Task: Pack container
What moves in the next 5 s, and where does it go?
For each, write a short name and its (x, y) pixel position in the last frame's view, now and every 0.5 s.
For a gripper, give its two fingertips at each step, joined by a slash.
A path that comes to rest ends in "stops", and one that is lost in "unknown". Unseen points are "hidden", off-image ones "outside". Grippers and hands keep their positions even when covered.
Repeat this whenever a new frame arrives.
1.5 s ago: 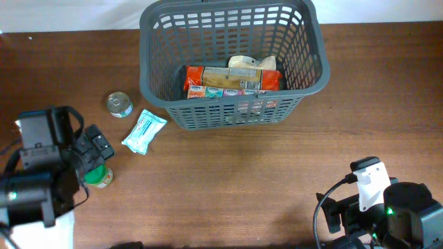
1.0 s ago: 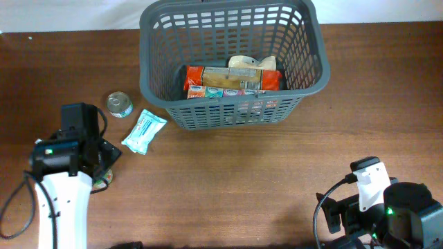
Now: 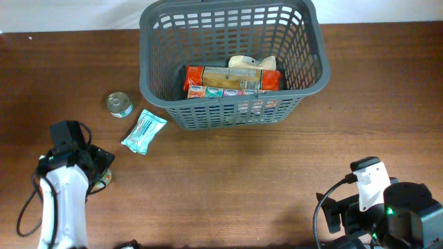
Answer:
jar with green lid: (99, 176) (100, 175) (101, 174) (98, 171) (95, 168) hidden hidden hidden (181, 70) stops
robot's left gripper: (82, 195)/(103, 164) (88, 186)/(110, 159) (94, 180)/(107, 164) (95, 179)/(107, 164) (88, 175)/(101, 159) (67, 69)/(88, 56) (167, 13)/(189, 12) (178, 31)/(201, 31) (141, 19)/(179, 18) (51, 50)/(91, 32) (89, 79)/(123, 68)

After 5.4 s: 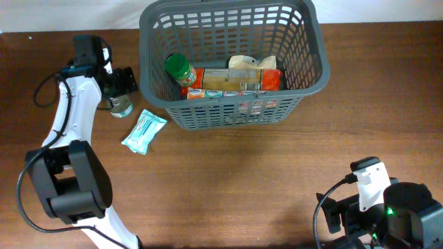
small tin can: (120, 104) (120, 104) (121, 104) (123, 104) (120, 101) (107, 81) hidden hidden (197, 57) (206, 80) (206, 80)
robot's left gripper: (101, 93)/(132, 83) (110, 103)/(139, 94) (112, 105)/(140, 97) (115, 104)/(133, 98) (116, 107)/(134, 101) (91, 65)/(112, 58) (144, 5)/(173, 6) (185, 34)/(208, 37) (174, 34)/(211, 39) (33, 83)/(85, 64) (104, 129)/(136, 114)

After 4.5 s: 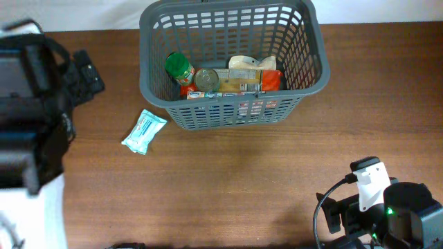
light teal wipes packet: (144, 131) (144, 131) (144, 131) (144, 131) (145, 131) (149, 130) (143, 121) (106, 85) (152, 43) (212, 41) (221, 70)
robot's left gripper: (33, 83)/(85, 64) (104, 129)/(136, 114) (118, 131)/(149, 125) (121, 129)/(151, 128) (134, 129)/(163, 133) (140, 130)/(160, 133) (144, 130)/(152, 131) (102, 89)/(110, 88) (134, 25)/(143, 27) (222, 36)/(230, 39) (198, 29)/(238, 44)

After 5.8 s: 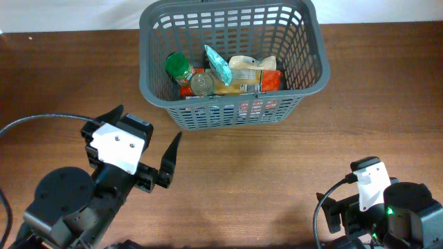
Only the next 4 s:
robot's left gripper: (129, 111)/(179, 134) (122, 128)/(170, 147) (108, 168)/(151, 171) (125, 168)/(161, 169) (129, 170)/(164, 172) stops
robot's right gripper: (319, 194)/(360, 179) (319, 194)/(360, 179) (319, 194)/(360, 178) (319, 194)/(360, 178) (319, 194)/(360, 179) (319, 194)/(360, 179) (300, 169)/(339, 148) (281, 179)/(312, 162) (287, 175)/(320, 161)

